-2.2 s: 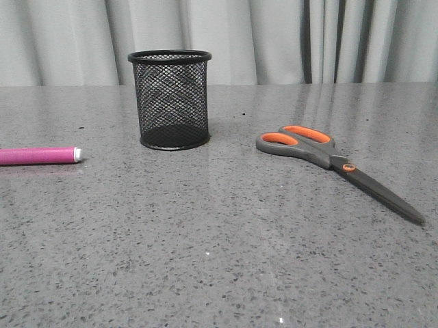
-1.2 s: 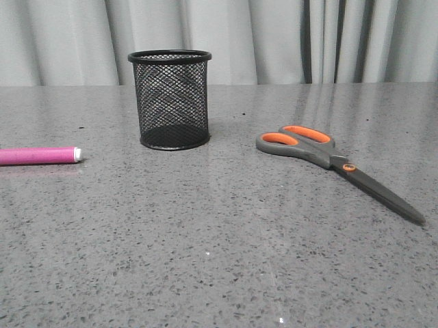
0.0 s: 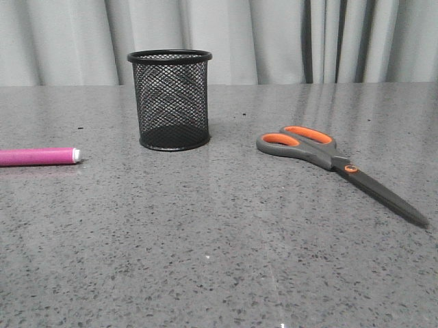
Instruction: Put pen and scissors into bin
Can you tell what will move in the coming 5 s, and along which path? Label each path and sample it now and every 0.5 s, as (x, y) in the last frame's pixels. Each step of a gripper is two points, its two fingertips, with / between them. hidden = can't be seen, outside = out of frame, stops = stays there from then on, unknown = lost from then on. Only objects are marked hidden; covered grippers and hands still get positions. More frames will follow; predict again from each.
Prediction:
pink pen: (25, 157) (24, 156) (24, 156) (24, 156) (24, 156) (24, 157) (22, 132) (22, 4) (87, 5) (151, 7) (164, 34)
robot's left gripper: outside outside outside (23, 144)/(6, 169) (60, 135)/(47, 154) (77, 171)/(63, 190) (72, 181)/(69, 187) outside outside outside outside

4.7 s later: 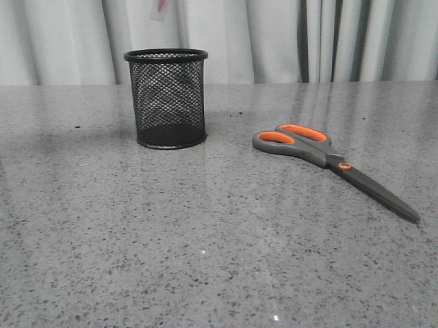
pink pen: (161, 3) (166, 54) (167, 84) (163, 84) (159, 85) stops
grey and orange scissors: (332, 161) (332, 161) (332, 161) (331, 161) (331, 161) (331, 161) (331, 161) (329, 161) (321, 149) (313, 14) (208, 1)
robot's left gripper: outside (216, 3)/(223, 0) outside outside stops
robot's right gripper: outside outside outside outside (323, 96)/(354, 90) (311, 141)/(343, 132) (295, 151)/(331, 141) (298, 170)/(332, 160) (301, 164)/(319, 159) outside outside

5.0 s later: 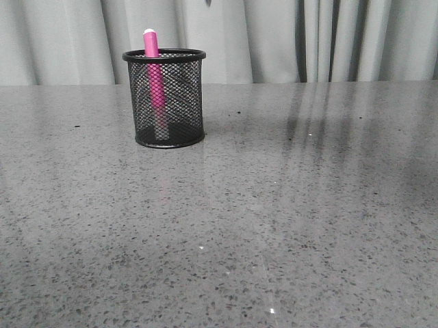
grey and orange scissors: (208, 1) (178, 9) (167, 39) (166, 46) (167, 57) (169, 63) stops
robot's right gripper: outside outside (152, 17)/(170, 17) (150, 32)/(168, 32) (147, 37)/(172, 37) (141, 37)/(177, 37) outside outside outside stops

